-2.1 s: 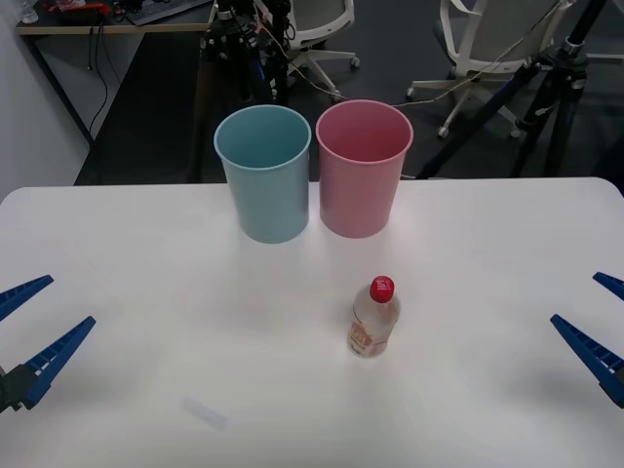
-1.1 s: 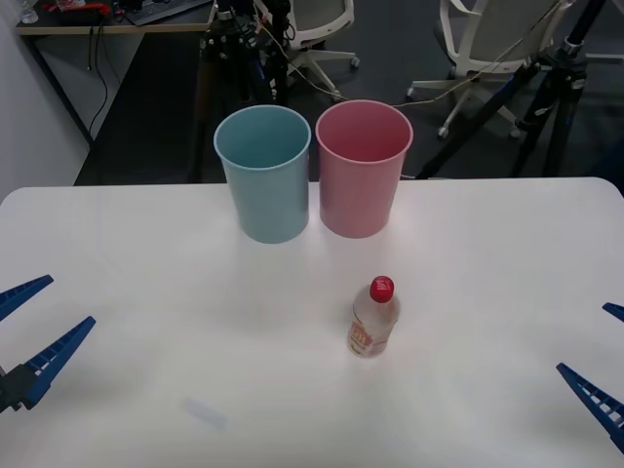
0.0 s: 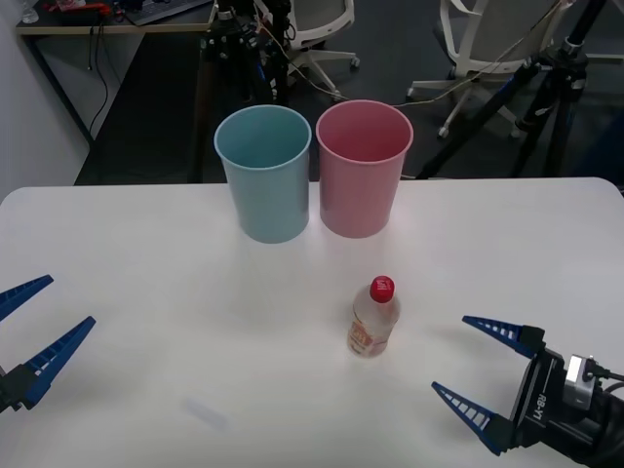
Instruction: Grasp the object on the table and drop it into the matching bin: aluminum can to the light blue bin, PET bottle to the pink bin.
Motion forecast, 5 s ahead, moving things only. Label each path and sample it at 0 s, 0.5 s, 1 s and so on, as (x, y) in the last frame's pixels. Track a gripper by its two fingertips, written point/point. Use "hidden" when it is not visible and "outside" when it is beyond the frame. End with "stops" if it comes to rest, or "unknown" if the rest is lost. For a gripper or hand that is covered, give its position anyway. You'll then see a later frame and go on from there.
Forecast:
PET bottle with red cap: (373, 321) (373, 321) (373, 321) (373, 321) (373, 321) (372, 319) (371, 318) (391, 328) (449, 313) (508, 265) (541, 219)
robot's right gripper: (436, 383)/(463, 323) (399, 368)/(427, 314) (378, 356)/(409, 306) (356, 347)/(389, 298) (340, 333)/(375, 287) (338, 326)/(367, 287) (351, 312)/(359, 301) (367, 321)/(376, 309) (424, 311)/(436, 301) (484, 256)/(499, 249) (511, 215)/(526, 208)

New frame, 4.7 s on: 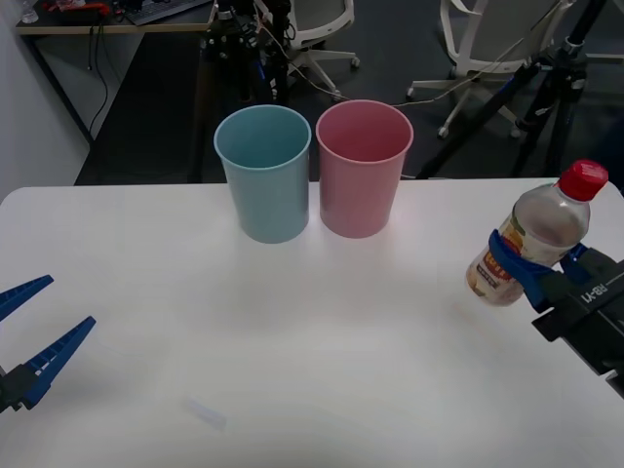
PET bottle with red cap: (532, 237) (544, 193) (530, 115) (474, 81) (418, 48) (387, 47) (371, 55) (363, 67) (370, 140) (354, 180) (354, 189)
robot's right gripper: (502, 231)/(517, 224) (512, 199)/(526, 191) (499, 116)/(513, 110) (440, 55)/(453, 52) (392, 35)/(404, 33) (371, 35)/(384, 33) (352, 45)/(365, 43) (344, 47)/(367, 42) (331, 48)/(383, 38) (332, 47)/(384, 36) (337, 45)/(389, 31)

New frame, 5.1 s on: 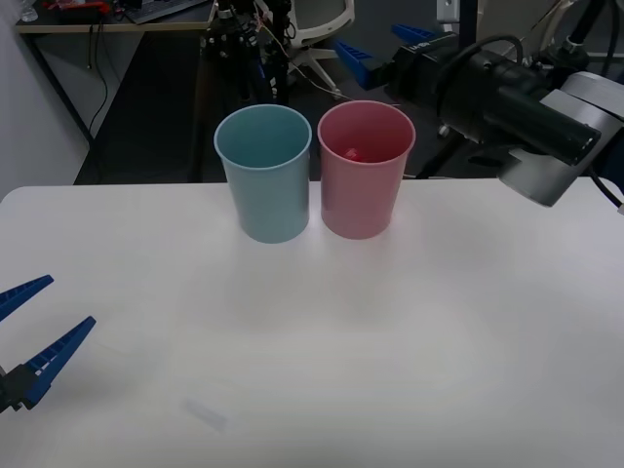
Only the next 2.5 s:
PET bottle with red cap: (356, 190) (374, 183) stops
robot's right gripper: (340, 48)/(392, 33) (365, 55)/(418, 37) (410, 93)/(461, 77) (455, 148)/(503, 130) (476, 195)/(520, 172) (468, 258)/(508, 223)

